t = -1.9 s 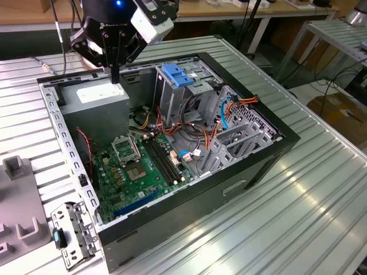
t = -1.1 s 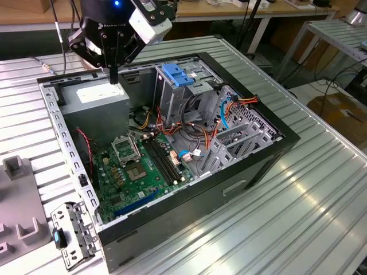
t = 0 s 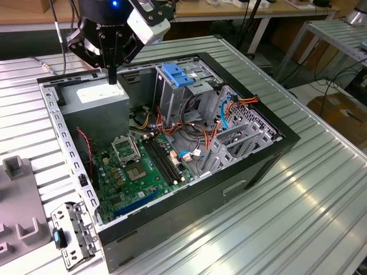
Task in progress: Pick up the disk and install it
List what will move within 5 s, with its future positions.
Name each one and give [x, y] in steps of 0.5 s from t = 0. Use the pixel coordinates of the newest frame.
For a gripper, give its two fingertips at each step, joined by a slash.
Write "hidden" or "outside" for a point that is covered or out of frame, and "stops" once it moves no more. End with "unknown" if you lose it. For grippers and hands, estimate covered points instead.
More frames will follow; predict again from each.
gripper: [113, 83]/[113, 83] [113, 83]/[112, 83] [113, 83]/[112, 83] [110, 84]/[110, 84] [107, 84]/[106, 84] [103, 85]/[102, 85] [99, 86]/[98, 86] [94, 87]/[94, 88] [90, 88]/[90, 88] [87, 89]/[86, 89] [84, 90]/[84, 90]

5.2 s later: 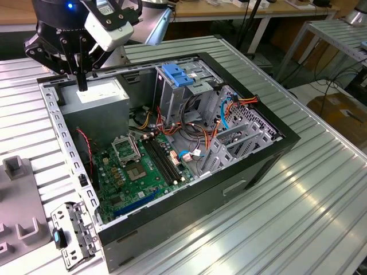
gripper: [84, 90]/[84, 90] [84, 90]/[83, 90] [83, 90]/[82, 90] [81, 91]/[81, 91] [80, 91]/[79, 91] [78, 92]/[77, 92] [76, 92]/[75, 92] [74, 93]/[74, 93] [71, 94]/[71, 94] [69, 94]/[68, 94] [65, 95]/[64, 95]

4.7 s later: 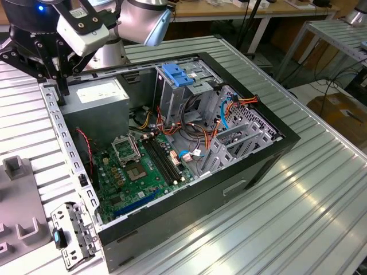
gripper: [67, 95]/[67, 95] [63, 96]/[62, 96] [57, 97]/[57, 97] [52, 98]/[51, 98] [45, 100]/[45, 100] [38, 101]/[38, 101] [33, 103]/[32, 103] [27, 104]/[27, 104] [21, 105]/[21, 106] [16, 107]/[15, 107] [10, 108]/[10, 108]

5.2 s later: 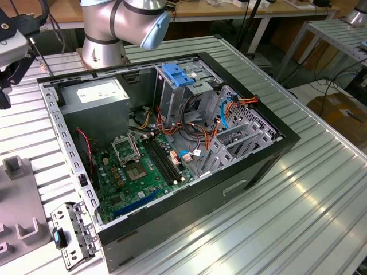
gripper: [8, 109]/[7, 109] [2, 110]/[2, 110] outside outside outside outside outside outside outside outside outside

